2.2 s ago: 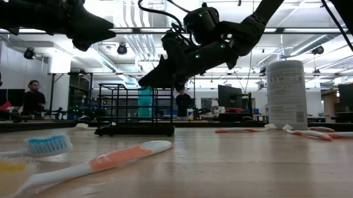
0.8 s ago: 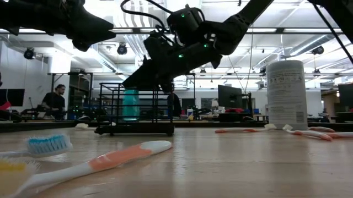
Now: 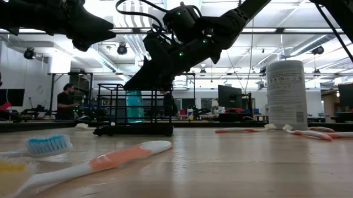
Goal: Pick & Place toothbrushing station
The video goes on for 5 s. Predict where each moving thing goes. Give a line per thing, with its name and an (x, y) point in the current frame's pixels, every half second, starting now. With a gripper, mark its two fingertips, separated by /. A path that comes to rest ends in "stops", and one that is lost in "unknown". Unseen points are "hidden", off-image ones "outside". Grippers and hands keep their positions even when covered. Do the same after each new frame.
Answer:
robot's right gripper: (127, 92)/(129, 94) (127, 93)/(130, 95) (130, 84)/(133, 87) (129, 74)/(132, 78) (132, 75)/(135, 78) (133, 64)/(133, 64) (130, 70)/(130, 70) (125, 72)/(125, 72) (126, 75)/(126, 75) (127, 76)/(127, 76) (128, 78)/(128, 78)

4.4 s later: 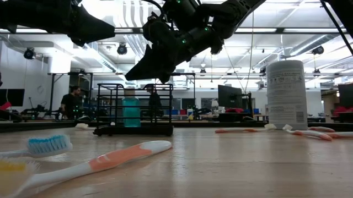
robot's left gripper: (112, 32)/(112, 27) (112, 32)/(112, 27) (112, 32)/(112, 27) (112, 32)/(112, 27) (112, 32)/(112, 27) (112, 32)/(112, 27) (112, 32)/(112, 27) (112, 32)/(112, 27) (111, 20)/(111, 15) (107, 12)/(107, 6) (102, 8)/(100, 3)
robot's right gripper: (127, 76)/(127, 76) (128, 78)/(128, 78) (131, 83)/(131, 83) (133, 85)/(133, 85) (135, 86)/(135, 86) (133, 85)/(133, 85) (134, 85)/(134, 85) (132, 81)/(132, 81) (151, 22)/(151, 22) outside (242, 36)/(242, 36)

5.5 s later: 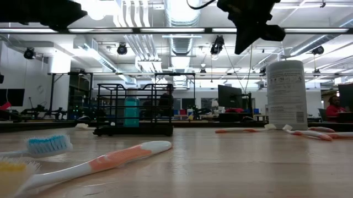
orange and white toothbrush: (308, 133) (308, 133) (308, 133) (308, 133) (308, 133) (308, 133) (308, 133) (308, 133) (308, 133) (308, 132) (298, 125)
robot's left gripper: (90, 22)/(85, 17) (88, 34)/(83, 29) (89, 50)/(84, 46) (88, 58)/(83, 54) stops
robot's right gripper: (237, 53)/(238, 53) (239, 44)/(239, 44) (244, 50)/(244, 50) (258, 75)/(259, 75) (287, 102)/(288, 102) (279, 99)/(279, 99) (280, 99)/(281, 99) (281, 108)/(291, 110) (281, 123)/(292, 125) (282, 128)/(286, 129) (279, 126)/(280, 126)

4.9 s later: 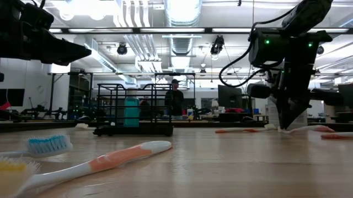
orange and white toothbrush: (307, 129) (263, 112) (225, 71) (197, 60) (171, 48) (164, 41) (164, 55) (160, 78) (160, 90) stops
robot's right gripper: (283, 128)/(283, 128) (249, 100)/(250, 100) (215, 51)/(215, 51) (197, 27)/(197, 27) (164, 23)/(164, 23) (162, 15)/(162, 15) (163, 28)/(163, 28) (159, 49)/(159, 49) (158, 62)/(158, 62) stops

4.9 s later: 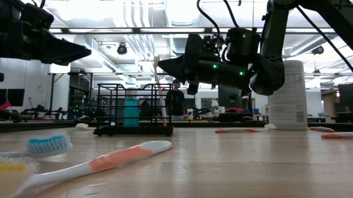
robot's right gripper: (158, 63)/(159, 65) (158, 62)/(159, 63) (157, 57)/(158, 60) (164, 34)/(166, 38) (194, 48)/(199, 53) (240, 75)/(245, 79) (270, 98)/(276, 100) (271, 111)/(280, 116) (269, 118)/(278, 123) (263, 127)/(272, 132) (265, 129)/(269, 131)

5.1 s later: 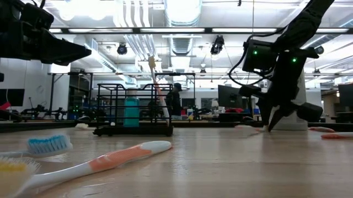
orange and white toothbrush: (251, 128) (246, 125) (228, 95) (211, 63) (201, 36) (186, 30) (172, 35) (167, 53) (169, 62) (167, 61) (163, 71)
robot's right gripper: (265, 129)/(268, 130) (260, 118)/(260, 118) (238, 79)/(238, 79) (211, 40)/(211, 40) (203, 10)/(203, 10) outside (175, 5)/(175, 5) (170, 23)/(170, 23) (172, 33)/(172, 33) (169, 29)/(169, 29) (165, 41)/(165, 42)

